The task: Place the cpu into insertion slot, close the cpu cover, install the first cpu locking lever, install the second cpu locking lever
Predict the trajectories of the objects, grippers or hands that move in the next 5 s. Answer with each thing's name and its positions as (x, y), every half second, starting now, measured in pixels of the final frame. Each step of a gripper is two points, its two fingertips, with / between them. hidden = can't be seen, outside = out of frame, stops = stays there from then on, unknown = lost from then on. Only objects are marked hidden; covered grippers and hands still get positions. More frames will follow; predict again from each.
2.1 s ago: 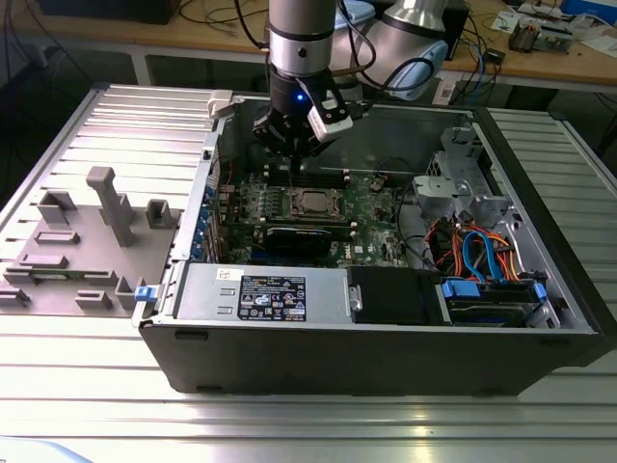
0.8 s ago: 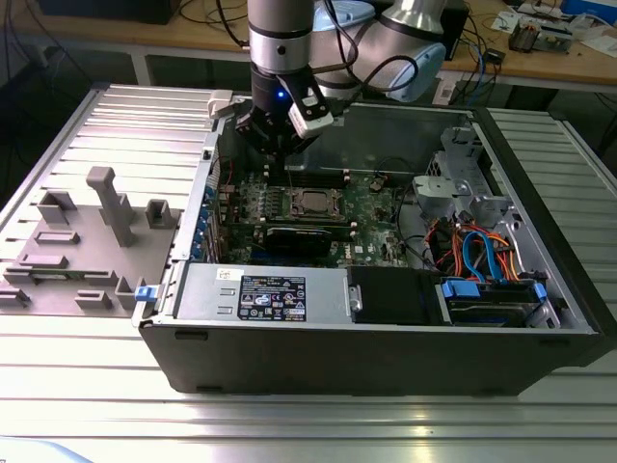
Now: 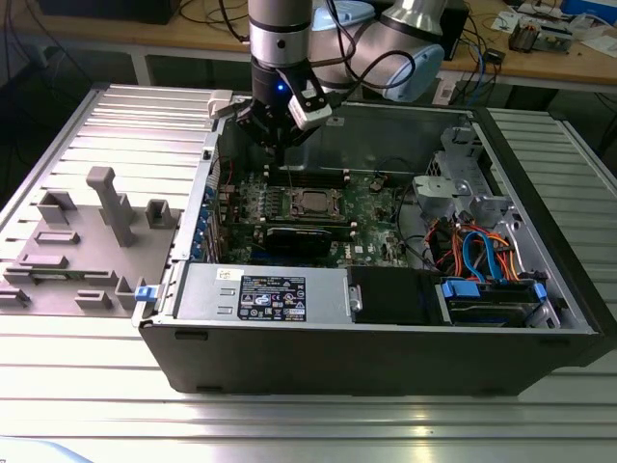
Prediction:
metal CPU locking lever: (290, 177) (291, 177) (291, 177) (291, 176) (292, 176) (292, 176) (293, 176) (293, 176) (294, 176) (303, 178) (311, 180)
gripper: (266, 164)/(265, 164) (268, 162)/(267, 162) (270, 162)/(270, 162) (271, 162)/(270, 162) (272, 162)/(272, 162) (274, 162)/(274, 162) (275, 162)/(275, 162) (276, 162)/(276, 162) stops

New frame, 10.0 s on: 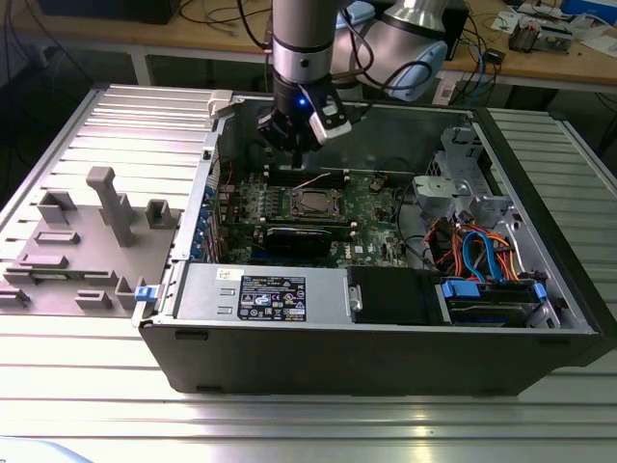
gripper: (283, 166)/(283, 166) (286, 166)/(286, 166) (289, 169)/(289, 169) (294, 172)/(293, 172) (297, 173)/(296, 173) (298, 175)/(298, 175) (300, 175)/(300, 175) (302, 176)/(301, 176) (305, 177)/(305, 177) stops

